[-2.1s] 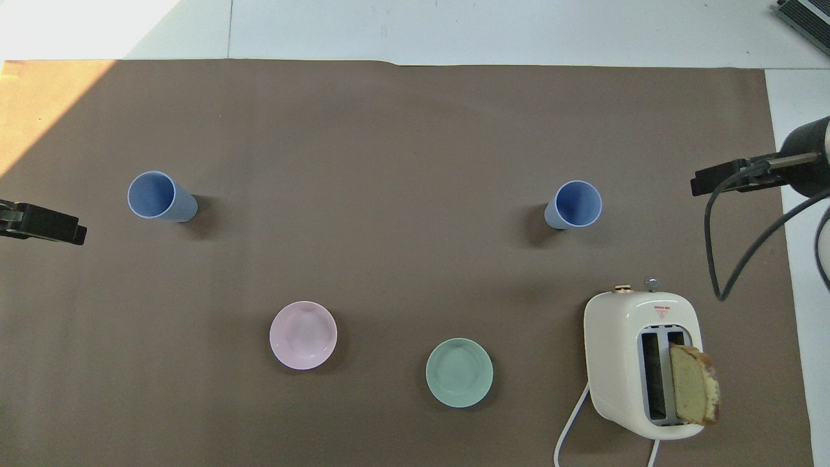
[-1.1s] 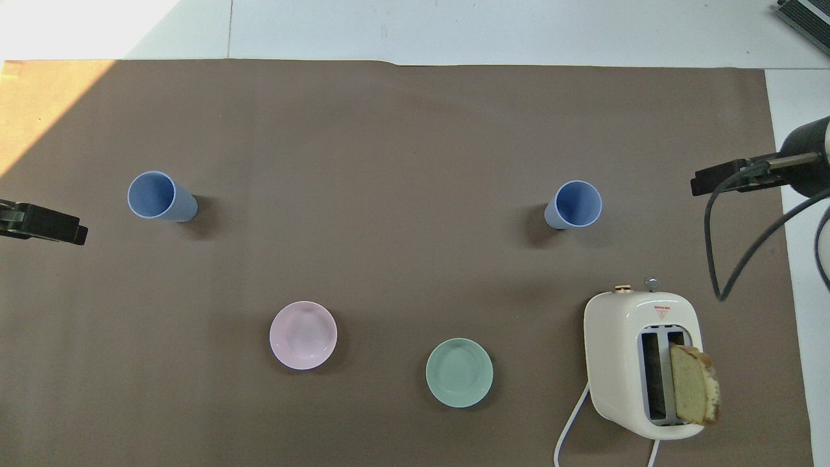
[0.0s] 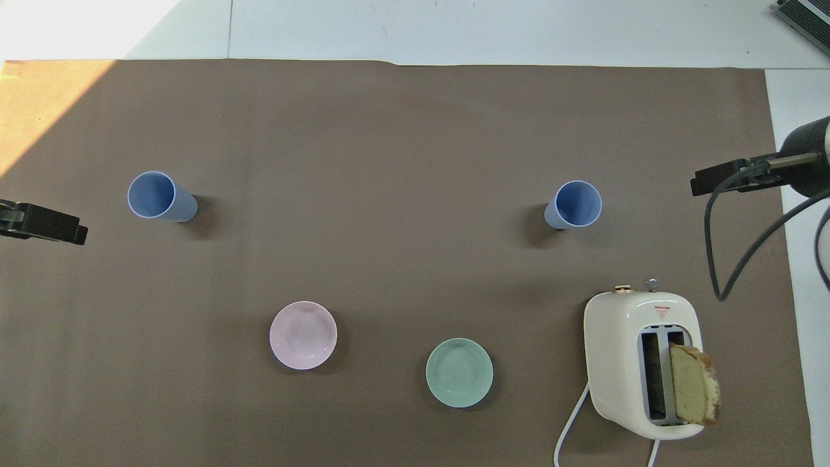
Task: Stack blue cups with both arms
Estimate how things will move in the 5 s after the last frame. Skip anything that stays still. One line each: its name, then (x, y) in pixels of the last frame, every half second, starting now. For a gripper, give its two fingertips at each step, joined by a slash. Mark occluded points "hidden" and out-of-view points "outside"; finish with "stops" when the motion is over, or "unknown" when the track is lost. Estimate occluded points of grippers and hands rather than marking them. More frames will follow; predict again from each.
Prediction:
blue cup: (161, 197) (161, 197) (161, 197) (161, 197) (161, 197) (161, 197) (161, 197) (161, 196) (180, 190) (275, 198) (367, 229)
robot's left gripper: (77, 235)/(4, 226) (77, 235)/(4, 226) (77, 235)/(4, 226) (76, 233)/(3, 225) (92, 212)/(24, 205) (111, 194)/(51, 190) (144, 183)/(93, 179) (142, 196)/(127, 194) (148, 183)/(146, 183) (264, 194)/(261, 194) (352, 233)/(350, 233)

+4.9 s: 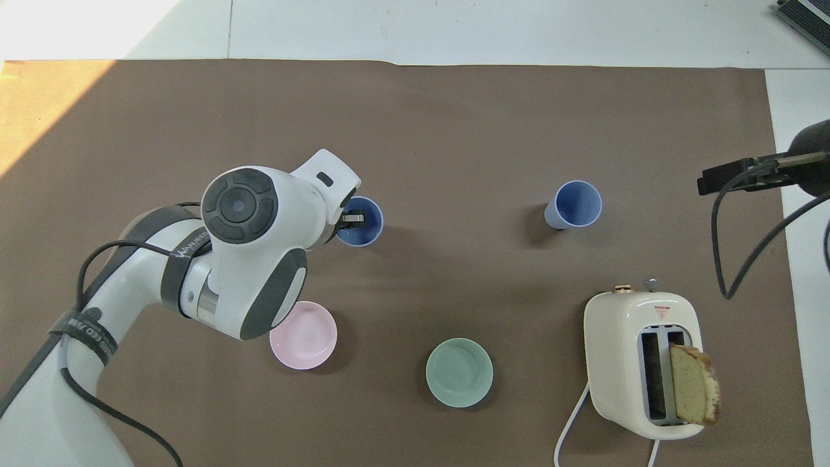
blue cup: (359, 222) (389, 250) stops
blue cup: (573, 205) (573, 205) (573, 205) (573, 205) (573, 205) (574, 204) (574, 200) (562, 194) (506, 181) (437, 198) (392, 214)
robot's left gripper: (338, 222)/(336, 223) (379, 244)/(361, 247) (339, 220)/(287, 225) (189, 208)/(124, 204) (85, 198)/(10, 197) (93, 203)/(22, 200) (85, 206)/(15, 198) stops
robot's right gripper: (772, 178)/(703, 187) (772, 178)/(702, 187) (736, 189)/(673, 196) (672, 189)/(619, 195) (649, 195)/(599, 198) (632, 198)/(585, 201) (606, 192)/(583, 194) (582, 192)/(579, 193) (529, 183)/(526, 183) (460, 198)/(457, 198) (415, 219)/(412, 219)

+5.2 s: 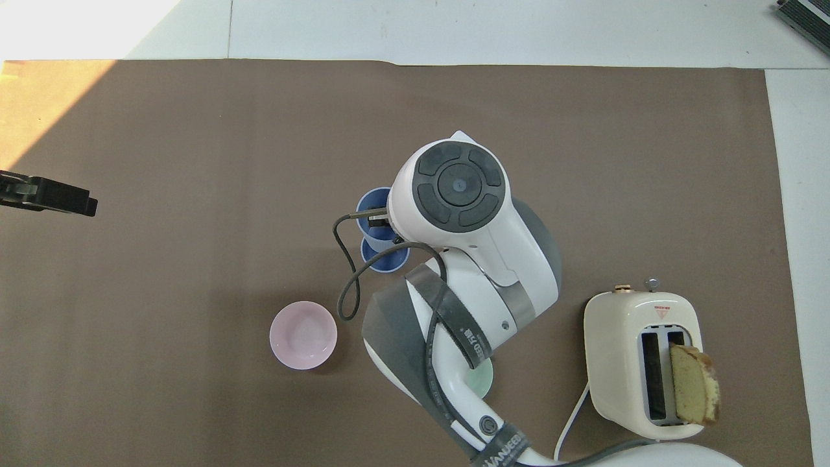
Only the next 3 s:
blue cup: (381, 219) (376, 227) (380, 234) (385, 245) stops
robot's right gripper: (407, 223)/(403, 223) (400, 231)/(396, 231) (403, 233)/(400, 234) (420, 232)/(392, 235) (474, 216)/(415, 217) (656, 186)/(584, 182) (751, 198)/(673, 192)

